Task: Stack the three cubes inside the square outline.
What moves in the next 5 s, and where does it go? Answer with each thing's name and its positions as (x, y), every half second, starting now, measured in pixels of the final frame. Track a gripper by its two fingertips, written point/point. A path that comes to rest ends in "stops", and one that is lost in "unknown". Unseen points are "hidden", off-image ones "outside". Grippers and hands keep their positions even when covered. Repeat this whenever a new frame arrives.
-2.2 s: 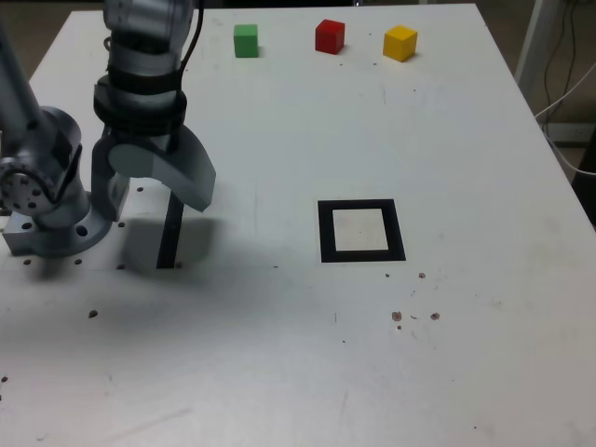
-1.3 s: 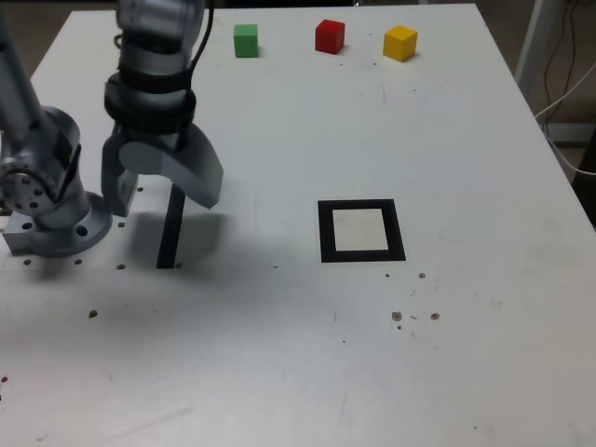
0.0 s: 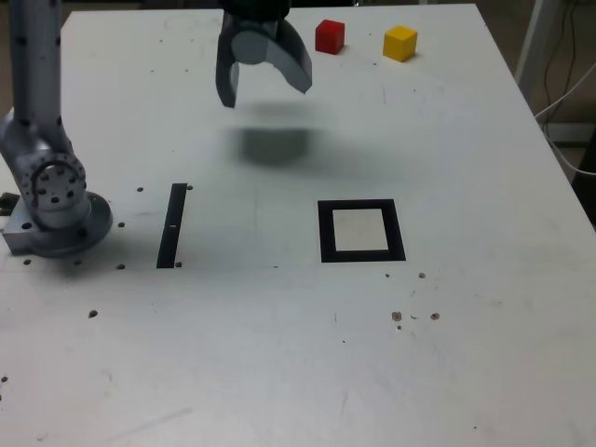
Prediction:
gripper: (304, 110)/(236, 98) (318, 80)/(255, 66) (339, 64)/(279, 51) (358, 43)/(301, 34) (367, 37)/(311, 31) (358, 52)/(307, 36) (354, 50)/(312, 36) (339, 45)/(317, 37) (340, 46)/(319, 38) (342, 45)/(320, 39) (343, 41)/(318, 36)

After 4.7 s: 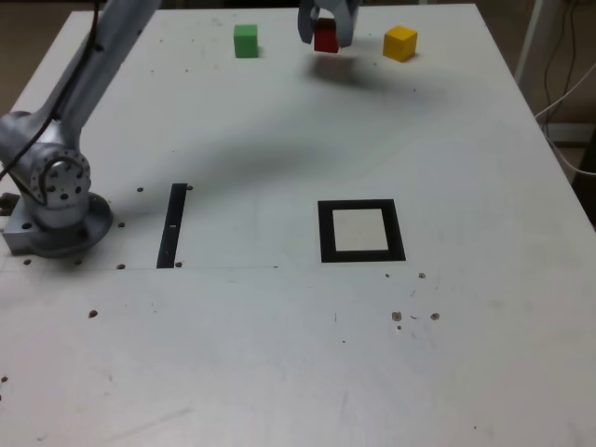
red cube: (327, 35) (326, 51) (322, 69) (334, 116) (336, 159) (348, 195) (356, 208) (361, 217) stops
gripper: (344, 43)/(321, 37) (341, 53)/(315, 48) (341, 79)/(312, 74) (354, 126)/(322, 122) (356, 170)/(322, 166) (365, 206)/(332, 202) (373, 221)/(341, 217) (410, 227)/(341, 217) (417, 227)/(338, 216) (385, 205)/(309, 189) (398, 156)/(324, 140)

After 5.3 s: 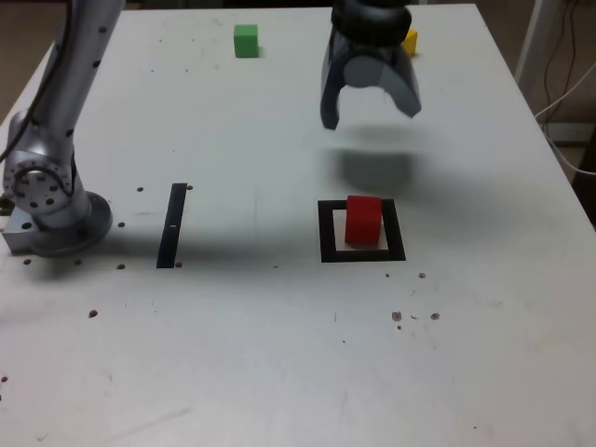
gripper: (407, 132)/(336, 118) (415, 96)/(348, 86) (421, 81)/(359, 74) (422, 63)/(362, 60) (435, 47)/(377, 47) (441, 40)/(383, 44) (421, 40)/(371, 55) (426, 35)/(380, 56) (422, 40)/(391, 57) (412, 46)/(398, 54) (412, 45)/(399, 53)

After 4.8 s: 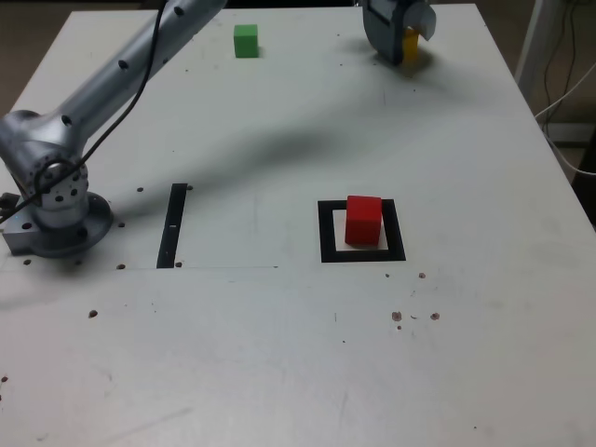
yellow cube: (402, 44) (399, 46) (395, 47) (392, 49) (370, 74) (355, 107) (353, 139) (356, 160) (359, 174) (362, 189) (363, 193)
gripper: (412, 47)/(399, 54) (409, 46)/(395, 53) (415, 43)/(398, 49) (406, 54)/(387, 58) (387, 77)/(364, 81) (367, 114)/(343, 117) (371, 147)/(345, 150) (379, 172)/(353, 174) (383, 192)/(357, 193) (389, 199)/(354, 201) (424, 198)/(341, 200)

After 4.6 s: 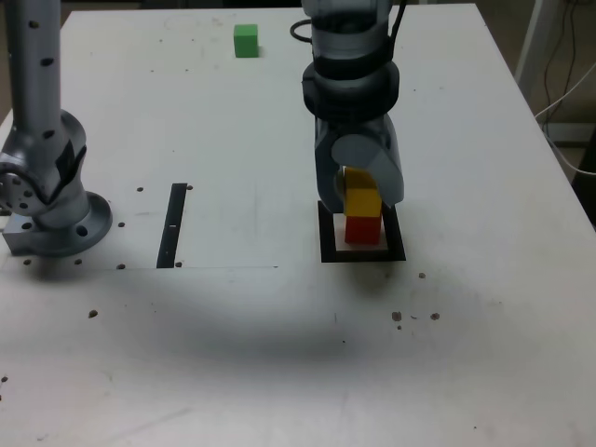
gripper: (409, 199)/(350, 200) (425, 198)/(342, 200) (405, 167)/(319, 170) (352, 121)/(274, 122) (328, 75)/(256, 78) (300, 39)/(234, 40) (296, 16)/(234, 16) (280, 14)/(221, 8) (274, 37)/(218, 27) (271, 49)/(222, 39) (252, 49)/(226, 44)

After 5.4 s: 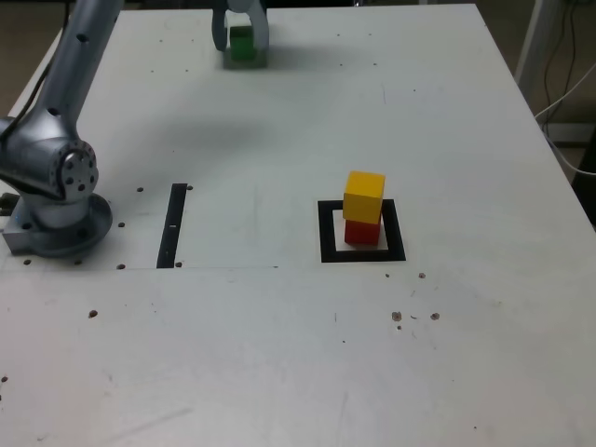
green cube: (242, 43) (246, 45) (255, 48) (284, 49) (308, 52) (319, 62) (332, 98) (345, 134) (356, 163) (360, 166) (361, 168)
gripper: (246, 50)/(231, 47) (252, 51)/(238, 49) (262, 53)/(247, 50) (290, 57)/(275, 54) (317, 63)/(300, 60) (327, 78)/(307, 74) (336, 123)/(314, 118) (351, 158)/(328, 152) (363, 183)/(341, 175) (367, 184)/(344, 176) (427, 198)/(339, 168)

